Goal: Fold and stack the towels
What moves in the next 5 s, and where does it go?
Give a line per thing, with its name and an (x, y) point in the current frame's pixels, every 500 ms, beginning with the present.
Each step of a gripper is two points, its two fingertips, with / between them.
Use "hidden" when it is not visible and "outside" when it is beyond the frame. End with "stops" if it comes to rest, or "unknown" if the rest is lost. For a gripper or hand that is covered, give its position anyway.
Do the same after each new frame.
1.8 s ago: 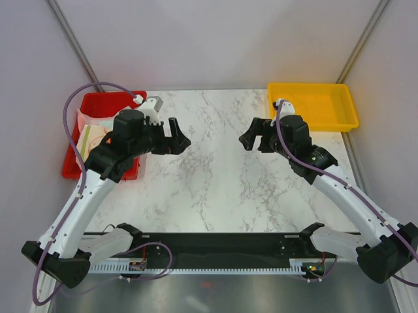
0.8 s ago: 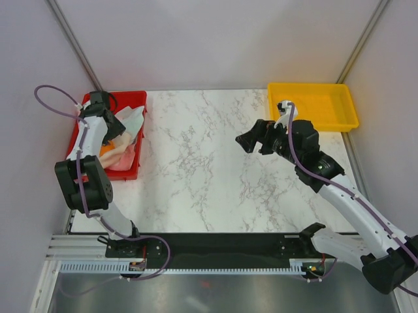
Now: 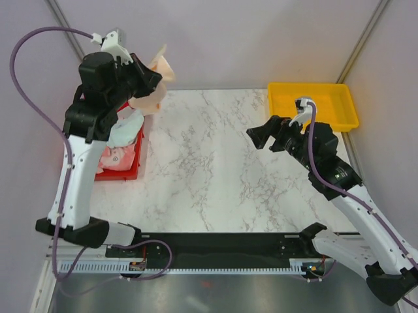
orange fox-print towel: (151, 85) (203, 153) (224, 182) stops
robot's left gripper: (160, 75)/(160, 75) (191, 180)/(191, 180) (208, 165)/(221, 166) (217, 204)/(223, 210) (220, 214)/(225, 220) (219, 216)/(224, 221) (220, 217)/(220, 217) (220, 216)/(220, 216) (216, 213)/(216, 213) (228, 188)/(228, 188) (193, 176)/(193, 176)
robot's right gripper: (248, 130)/(266, 129) (256, 148)/(275, 149) (249, 158)/(260, 160) (242, 158)/(248, 160) (238, 162)/(243, 165) (239, 169)/(244, 171) (239, 170)/(244, 172) (238, 169)/(242, 172) (240, 167)/(240, 167) (263, 141)/(263, 141) (242, 158)/(252, 158)

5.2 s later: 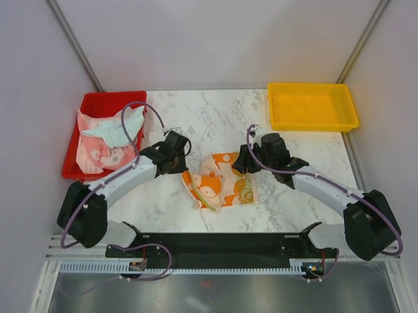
orange fox-print towel: (221, 182) (223, 181) (223, 181) (222, 177) (223, 170) (226, 162) (225, 151) (224, 141) (225, 156) (225, 160) (225, 161)
robot's left gripper: (183, 169)/(183, 169) (193, 164)/(193, 164) (192, 164)/(192, 164) (195, 160)/(195, 160) (189, 135)/(189, 135) (194, 98)/(194, 98) (201, 89)/(201, 89) (200, 102)/(200, 102) (200, 136)/(200, 136) (197, 158)/(197, 158) (195, 159)/(195, 159)
robot's right gripper: (232, 166)/(240, 164) (215, 205)/(221, 195) (213, 214)/(218, 204) (222, 187)/(222, 187) (250, 148)/(250, 148) (253, 101)/(253, 101) (249, 95)/(249, 95) (245, 99)/(245, 99) (251, 134)/(251, 134) (252, 161)/(252, 161) (252, 166)/(252, 166)

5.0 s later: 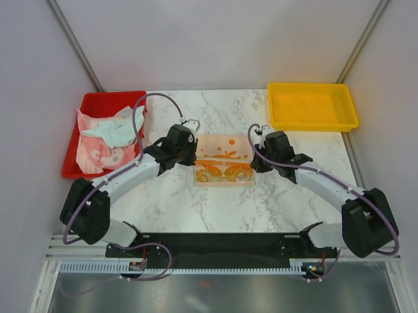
robot's left gripper: (195, 158)/(195, 158) (197, 170)/(197, 170) (198, 175)/(198, 175) (191, 178)/(197, 179) (198, 169)/(206, 170) (197, 184)/(205, 183) (200, 139)/(207, 139) (198, 142)/(205, 142) (198, 131)/(208, 133) (200, 133)/(208, 136) (203, 136)/(207, 138)
robot's right gripper: (252, 165)/(252, 165) (254, 169)/(254, 169) (255, 180)/(255, 180) (255, 181)/(259, 180) (249, 176)/(253, 176) (253, 182)/(256, 182) (253, 145)/(255, 145) (252, 147)/(254, 147) (251, 137)/(257, 136) (252, 143)/(258, 141) (253, 144)/(256, 143)

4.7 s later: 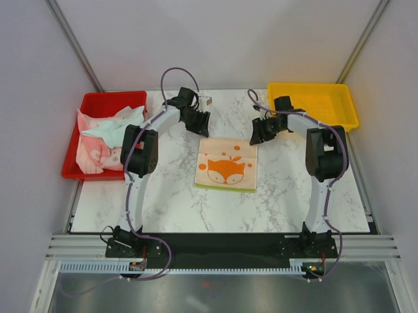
orange fox-print towel: (227, 164) (227, 164) (227, 164) (226, 163) (226, 162) (227, 160) (228, 162) (229, 166) (229, 170) (229, 173) (229, 173)
robot's left gripper: (202, 135)/(208, 137) (202, 136)/(208, 139) (200, 136)/(206, 138) (202, 138)/(206, 139) (203, 137)/(203, 137) (202, 136)/(202, 136) (201, 140)/(201, 140) (201, 149)/(201, 149) (202, 165)/(202, 165) (202, 172)/(202, 172) (194, 173)/(200, 175)
robot's right gripper: (251, 144)/(256, 142) (254, 144)/(255, 143) (253, 144)/(253, 144) (253, 143)/(253, 143) (251, 140)/(251, 140) (253, 135)/(253, 135) (257, 139)/(257, 139) (256, 147)/(256, 147) (259, 164)/(259, 164) (258, 173)/(258, 173) (259, 180)/(263, 180)

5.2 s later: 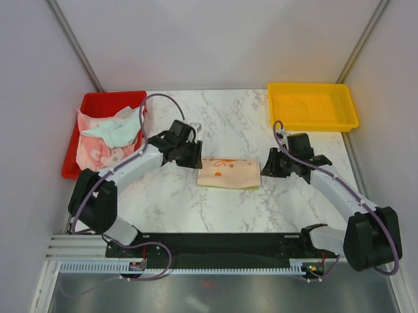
orange fox-print towel: (229, 173) (229, 175) (228, 175) (226, 175) (229, 162) (234, 147) (240, 130) (257, 112) (283, 105) (293, 105) (297, 106)
robot's left gripper: (194, 166)/(202, 167) (201, 179)/(207, 179) (201, 169)/(208, 169) (198, 170)/(205, 170) (195, 169)/(203, 169) (176, 140)/(187, 138) (174, 150)/(186, 148) (175, 151)/(187, 149) (175, 152)/(187, 150) (176, 152)/(190, 150) (178, 151)/(192, 149)
robot's right gripper: (261, 173)/(265, 174) (253, 182)/(256, 184) (252, 177)/(261, 179) (243, 175)/(254, 177) (245, 180)/(246, 180) (240, 154)/(240, 154) (260, 123)/(260, 123) (279, 105)/(279, 105) (306, 102)/(306, 102) (313, 104)/(313, 104) (316, 105)/(316, 105)

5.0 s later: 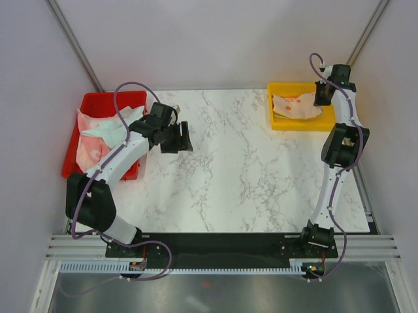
mint green towel: (118, 129) (118, 129) (118, 129) (118, 129) (117, 129) (116, 130) (169, 124) (204, 143) (219, 179) stops
robot's left gripper: (178, 151)/(192, 149) (178, 148)/(193, 146) (139, 114)/(155, 107) (124, 130)/(139, 123) (132, 119)/(146, 116) (135, 112)/(135, 112) (155, 68)/(155, 68) (213, 143)/(213, 143) (186, 164)/(201, 161) (192, 161)/(205, 160) (189, 166)/(202, 164)
robot's right gripper: (316, 104)/(316, 104) (312, 98)/(324, 99) (285, 88)/(295, 89) (240, 136)/(242, 136) (236, 133)/(239, 133) (233, 134)/(236, 134) (234, 134)/(239, 133) (247, 138)/(254, 137) (248, 165)/(254, 165) (242, 183)/(248, 186) (240, 179)/(247, 183)

